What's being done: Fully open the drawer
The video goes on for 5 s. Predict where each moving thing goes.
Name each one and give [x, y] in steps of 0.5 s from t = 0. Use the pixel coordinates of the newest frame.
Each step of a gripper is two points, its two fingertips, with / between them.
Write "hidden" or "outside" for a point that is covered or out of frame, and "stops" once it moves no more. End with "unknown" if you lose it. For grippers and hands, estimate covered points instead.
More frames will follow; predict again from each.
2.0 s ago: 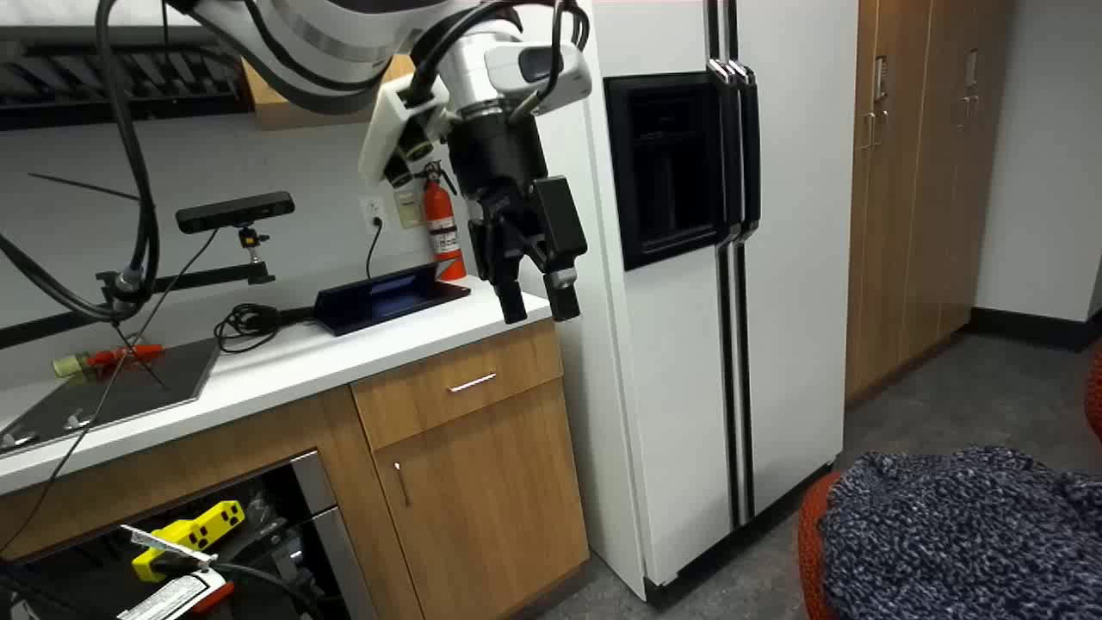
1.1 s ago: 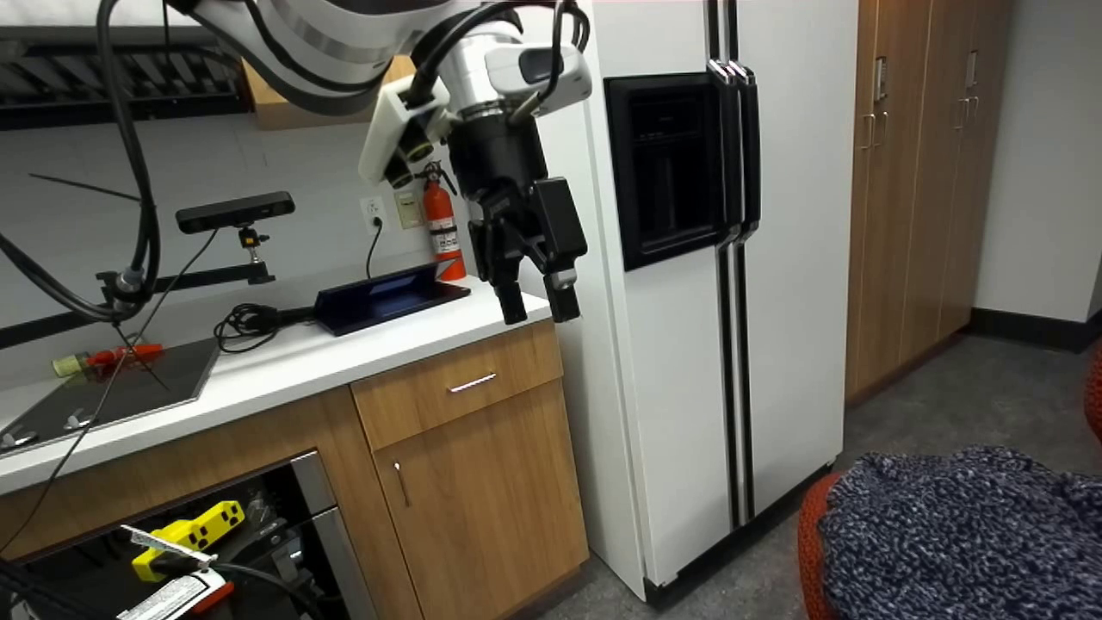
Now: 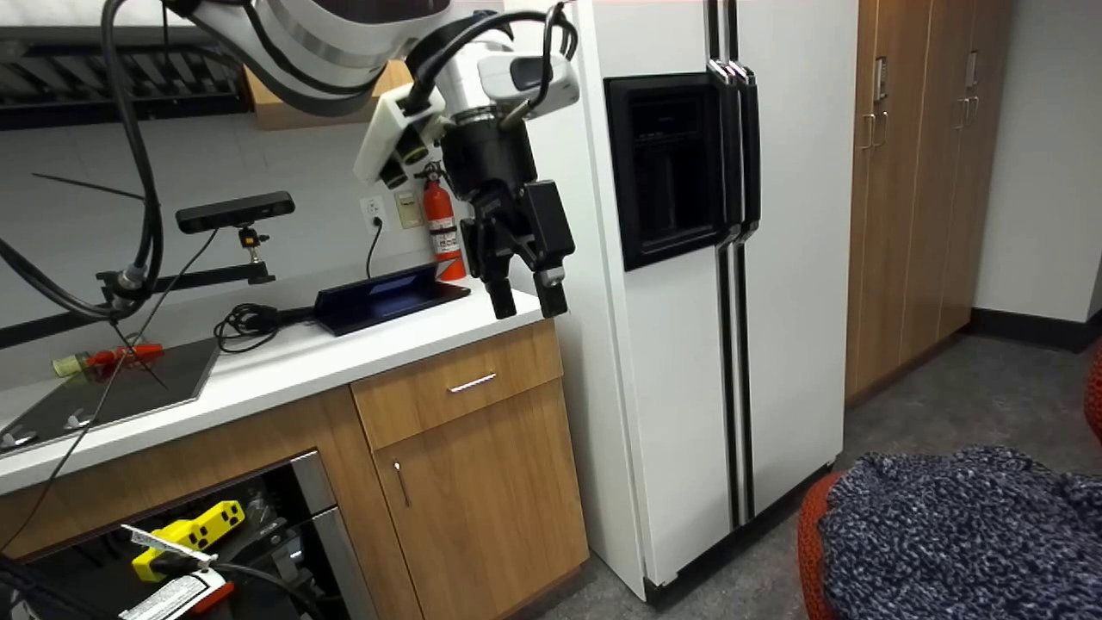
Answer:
gripper: [555, 314]/[509, 317] [504, 298]/[468, 293] [481, 294]/[448, 282] [480, 297]/[447, 285] [488, 315]/[456, 302] [490, 331]/[459, 316] [491, 337]/[461, 322] [488, 382]/[458, 365] [487, 394]/[458, 372] [496, 394]/[468, 370] [499, 397]/[473, 375]

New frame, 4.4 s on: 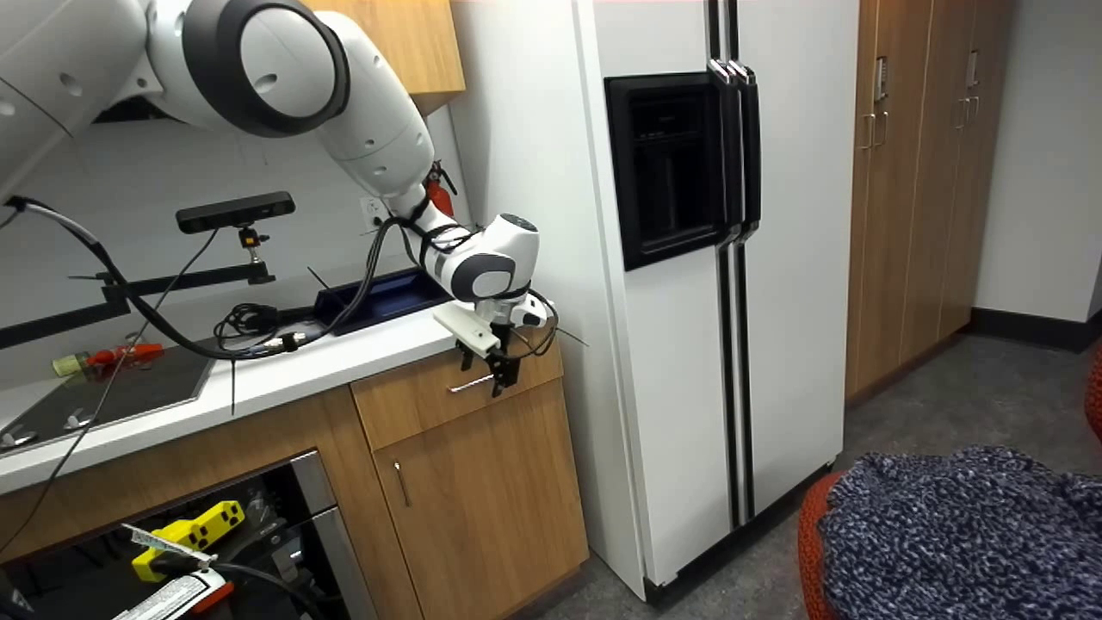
wooden drawer with metal handle: [460, 384] [460, 385] [460, 385] [460, 386] [465, 391] [474, 400] [481, 407] stops
gripper: [495, 394]/[467, 371] [499, 395]/[473, 373] [498, 405]/[473, 384] [501, 406]/[476, 386] [506, 412]/[483, 392] [516, 425]/[495, 402] [529, 437]/[506, 412] [556, 381]/[529, 357] [542, 281]/[511, 264] [477, 289]/[464, 282] [463, 335]/[463, 335]

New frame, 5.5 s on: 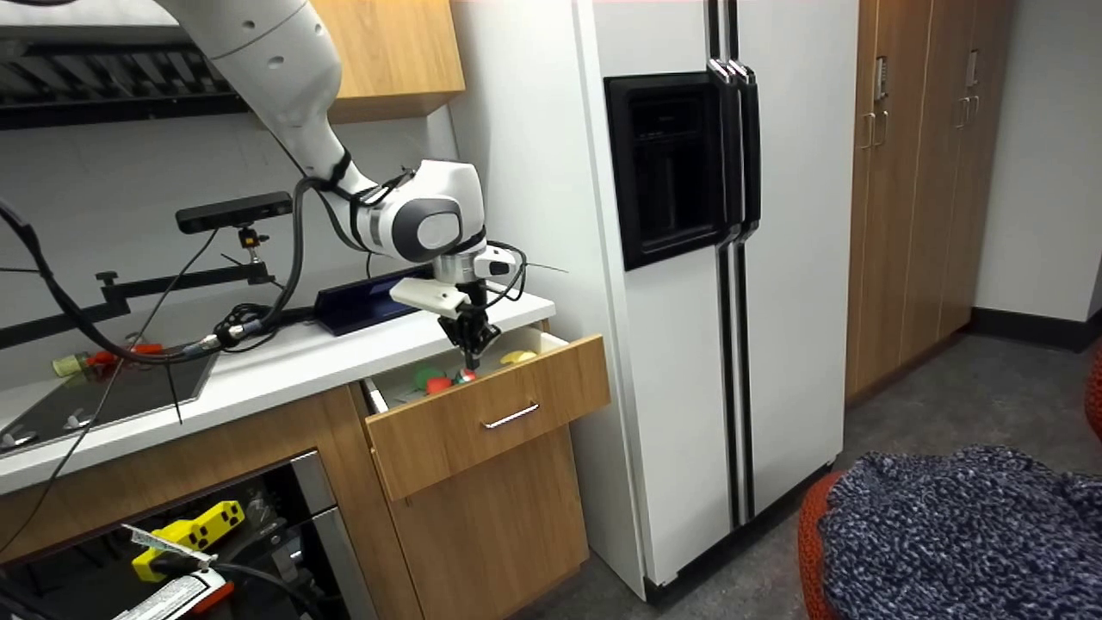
wooden drawer with metal handle: [486, 412] [489, 416] [506, 435] [529, 458] [541, 470] stops
gripper: [474, 366]/[473, 366] [500, 376]/[500, 376] [529, 403]/[528, 403] [561, 431]/[561, 431] [577, 446]/[577, 446] [579, 408]/[578, 408] [565, 327]/[565, 327] [543, 276]/[542, 276] [533, 262]/[529, 261] [546, 255]/[517, 248] [552, 248]/[506, 240]

